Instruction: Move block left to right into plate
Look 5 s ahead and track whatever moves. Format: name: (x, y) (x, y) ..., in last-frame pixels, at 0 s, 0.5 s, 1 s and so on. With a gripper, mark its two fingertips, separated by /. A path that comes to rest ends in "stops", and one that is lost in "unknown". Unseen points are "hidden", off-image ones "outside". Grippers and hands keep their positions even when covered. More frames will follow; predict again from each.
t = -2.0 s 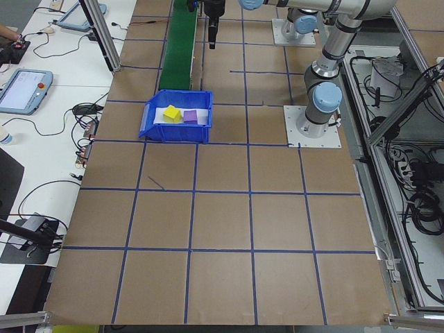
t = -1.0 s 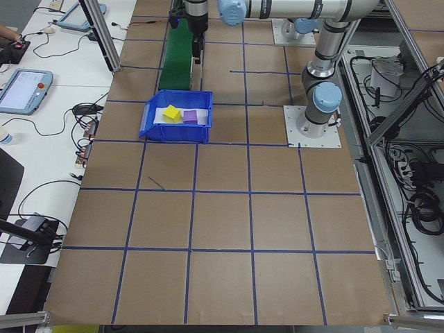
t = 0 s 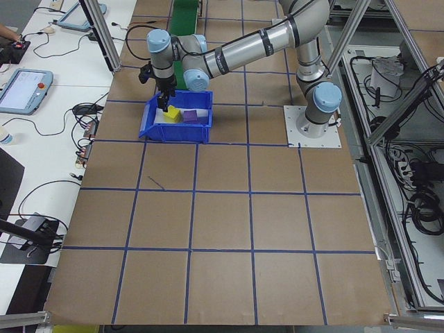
yellow block: (172, 114) (172, 114) (172, 114) (171, 110) (170, 102) (169, 93) (170, 85) (173, 77) (176, 69) (179, 68) hidden
robot's left gripper: (166, 110)/(173, 96) (167, 116)/(175, 102) (170, 120)/(177, 107) (173, 120)/(177, 113) (172, 115)/(174, 112) (170, 101)/(171, 97) (175, 74)/(176, 70) (179, 66)/(179, 62) (180, 72)/(181, 61) (178, 70)/(180, 58) (175, 70)/(177, 58)

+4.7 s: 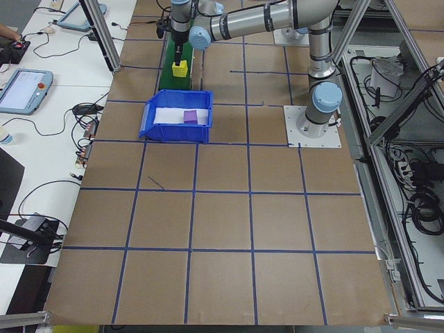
yellow block: (180, 68) hidden hidden hidden hidden (182, 48) (183, 45) (183, 41) hidden hidden hidden
purple block: (190, 117) (190, 117) (190, 117) (190, 117) (190, 117) (188, 108) (182, 88) (177, 67) (176, 66) (176, 68) (176, 70)
robot's left gripper: (177, 65)/(179, 52) (175, 84)/(175, 71) (183, 110)/(181, 96) (189, 120)/(186, 107) (190, 123)/(189, 118) (186, 117)/(186, 113) (178, 93)/(178, 89) (175, 67)/(176, 63) (171, 71)/(172, 66) (173, 75)/(176, 62) (173, 71)/(176, 58)
robot's right gripper: outside outside (198, 8)/outside (193, 6)/outside outside outside (193, 1)/outside (193, 1)/outside outside (185, 3)/(188, 1) (186, 4)/(189, 3)

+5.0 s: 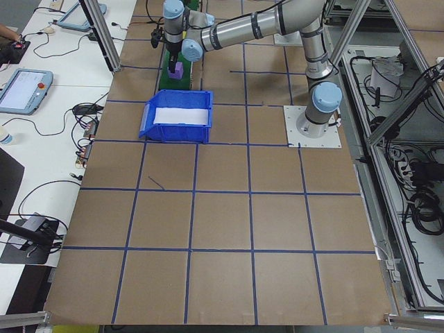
yellow block: hidden hidden (185, 23) (185, 21) (186, 18) (186, 15) (187, 12) (187, 8) hidden hidden hidden
purple block: (176, 70) (176, 66) (177, 61) (177, 57) (178, 53) (178, 49) (179, 45) (179, 41) (180, 38) (181, 34) (181, 31)
robot's left gripper: (173, 71)/(176, 58) (182, 66)/(185, 52) (205, 57)/(207, 43) (211, 56)/(213, 42) (211, 64)/(213, 50) (207, 58)/(210, 45) (209, 58)/(211, 44) stops
robot's right gripper: (186, 4)/(189, 3) (185, 6)/(188, 5) (184, 9)/(187, 8) (184, 10)/(187, 9) (184, 12)/(187, 11) (185, 15)/(188, 14) (187, 15)/(188, 15) (188, 10)/(189, 9) outside outside outside

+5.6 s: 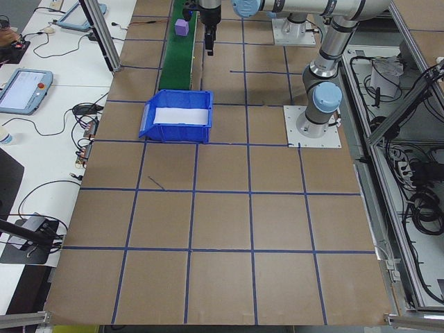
purple block: (182, 27) (182, 24) (183, 21) (183, 18) (184, 14) (184, 11) (184, 9) (185, 7) (186, 6) (186, 6) hidden
robot's right gripper: outside outside outside outside outside outside (184, 4)/(187, 2) (182, 8)/(186, 6) (183, 10)/(185, 9) (187, 0)/outside outside

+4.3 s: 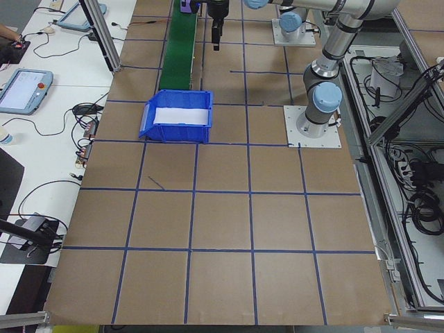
robot's right gripper: (184, 7)/(186, 6) outside outside outside outside outside outside outside outside outside outside

